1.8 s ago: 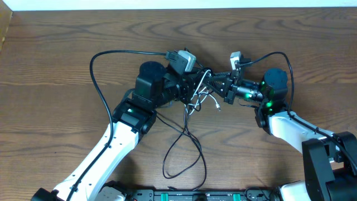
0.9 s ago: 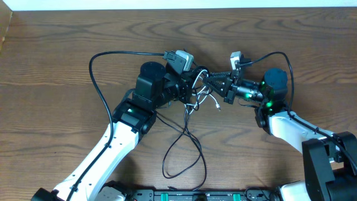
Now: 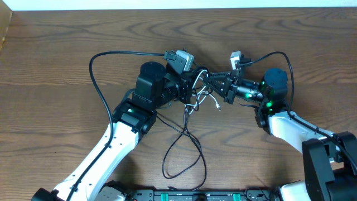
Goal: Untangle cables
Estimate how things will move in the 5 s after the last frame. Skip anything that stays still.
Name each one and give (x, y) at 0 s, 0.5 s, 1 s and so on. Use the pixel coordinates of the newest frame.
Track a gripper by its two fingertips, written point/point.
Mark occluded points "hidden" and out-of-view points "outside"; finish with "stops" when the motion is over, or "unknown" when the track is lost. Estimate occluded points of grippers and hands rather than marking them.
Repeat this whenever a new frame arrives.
white cable: (200, 93) (200, 93) (200, 94) (200, 96) (201, 97) (201, 99) (203, 100) (203, 102) stops
robot's left gripper: (198, 73)/(199, 73) (198, 73)/(199, 74) (198, 73)/(199, 74) (198, 73)/(199, 74) (190, 77)/(191, 78) (203, 86)/(203, 87) (206, 89)/(206, 90) (209, 80)/(210, 81) (209, 79)/(210, 80) (211, 82)/(211, 83) (208, 88)/(209, 89)
robot's right gripper: (204, 79)/(205, 78) (204, 79)/(205, 79) (204, 79)/(205, 79) (201, 85)/(207, 73) (202, 84)/(208, 73) (210, 79)/(217, 75) (210, 79)/(218, 74) (203, 85)/(212, 75) (198, 88)/(205, 74) (200, 82)/(200, 82) (213, 85)/(213, 85)

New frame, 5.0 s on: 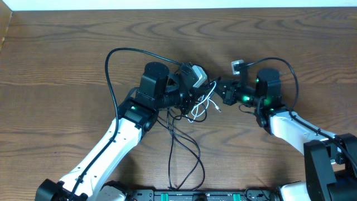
white cable: (203, 104) (202, 103) (202, 102) (201, 100) (199, 97) (199, 95) (203, 97) (204, 93) (200, 90) (192, 88) (203, 95)
black cable: (183, 138) (183, 138) (182, 138) (182, 137) (182, 136) (182, 135) (183, 136) (183, 135) (180, 133) (177, 132) (175, 132)
black cable: (182, 115) (183, 115) (183, 115) (183, 113) (182, 111) (183, 110) (186, 111) (184, 110) (176, 108) (164, 105) (155, 106)
robot's left gripper: (208, 88)/(209, 89) (202, 86)/(203, 87) (202, 86)/(202, 87) (189, 76)/(190, 76) (186, 74)/(187, 74) (192, 74)/(193, 74) (202, 78)/(202, 79) (190, 79)/(191, 79) (160, 79)/(161, 79) (131, 77)/(132, 77) (106, 81)/(107, 81)
robot's right gripper: (213, 85)/(213, 85) (226, 84)/(229, 85) (224, 79)/(233, 80) (219, 81)/(227, 77) (217, 83)/(224, 75) (204, 89)/(210, 77) (202, 82)/(203, 81) (206, 77)/(206, 77) (223, 85)/(223, 85) (233, 86)/(233, 86) (239, 86)/(239, 86)

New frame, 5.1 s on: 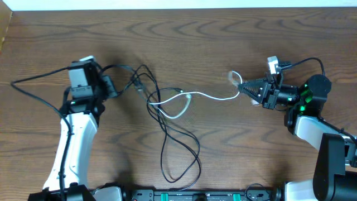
white cable: (205, 96) (209, 81) (214, 66) (213, 48) (222, 41) (269, 28) (303, 33) (316, 59) (329, 85) (341, 93) hidden
robot's left gripper: (100, 84)/(101, 83) (97, 86)/(98, 85) (109, 84)/(110, 83) (129, 83)/(130, 82) (131, 83)/(132, 83) (117, 92)/(118, 91) (111, 95)/(112, 94) (113, 96)/(118, 94) (112, 97)/(120, 93) stops
robot's right gripper: (239, 87)/(239, 87) (240, 83)/(240, 83) (259, 39)/(259, 39) outside outside outside outside outside outside outside outside

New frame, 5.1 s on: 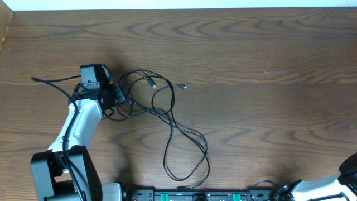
black cable: (177, 130) (177, 130) (177, 130) (177, 130) (177, 130) (177, 130) (177, 130) (177, 130) (177, 130) (177, 130) (183, 113)
black cable: (152, 109) (152, 109) (152, 109) (152, 109) (152, 109) (153, 108) (153, 108) (153, 108) (153, 108) (153, 108) (155, 101)
robot's right gripper: outside outside outside outside (279, 67)/(302, 69) (214, 102)/(232, 93) (177, 133)/(189, 115) (167, 144)/(175, 127) (170, 137)/(176, 125) (173, 130)/(173, 130) (179, 105)/(179, 105)

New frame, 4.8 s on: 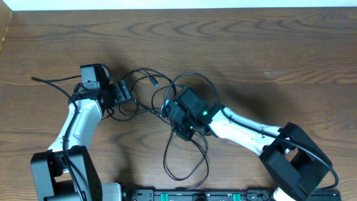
black cable: (177, 130) (192, 89) (201, 54) (208, 57) (211, 65) (223, 95) (228, 104) (228, 106) (230, 105) stops
black cable: (153, 108) (158, 91) (170, 72) (175, 79) (177, 80) (180, 88) (185, 89) (186, 89) stops
robot's left gripper: (106, 100)/(126, 91) (106, 100)/(126, 91) (106, 100)/(126, 91) (106, 100)/(126, 91) (106, 100)/(126, 91) (106, 98)/(129, 88) (135, 95)/(156, 97) (153, 93)/(170, 111) (163, 86)/(174, 108) (176, 86)/(184, 109) (182, 95)/(182, 96)
robot's right gripper: (175, 127)/(175, 127) (195, 50)/(195, 50) (225, 15)/(225, 15) (233, 15)/(233, 15) (237, 27)/(237, 27) (249, 67)/(249, 67) (249, 77)/(249, 77) (246, 76)/(246, 76) (248, 73)/(248, 73) (246, 71)/(246, 71) (245, 71)/(245, 71)

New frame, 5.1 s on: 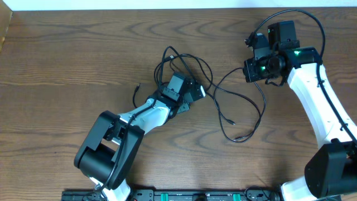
black cable: (230, 103) (227, 97) (215, 89) (186, 78) (155, 72) (156, 72) (156, 73) (155, 73) (155, 73) (169, 68) (187, 61)
black cable: (189, 89) (193, 89) (183, 83) (150, 78) (133, 74) (139, 71) (145, 69) (147, 70) (153, 70) (149, 68) (142, 65)
robot's left gripper: (181, 95)/(181, 95) (174, 71)/(175, 72) (136, 55)/(138, 55) (75, 56)/(76, 56) (82, 32)/(83, 31) (99, 22)/(100, 22) (117, 24)/(118, 24) (121, 25)/(122, 25) (136, 28)/(137, 29) (144, 30)/(145, 30) (100, 38)/(101, 38)
robot's right gripper: (245, 71)/(245, 71) (244, 71)/(244, 71) (249, 72)/(249, 72) (257, 78)/(269, 77) (250, 77)/(275, 75) (220, 68)/(239, 62) (166, 83)/(180, 67) (143, 91)/(150, 78) (131, 100)/(140, 87) (142, 84)/(142, 83) (186, 72)/(186, 72)

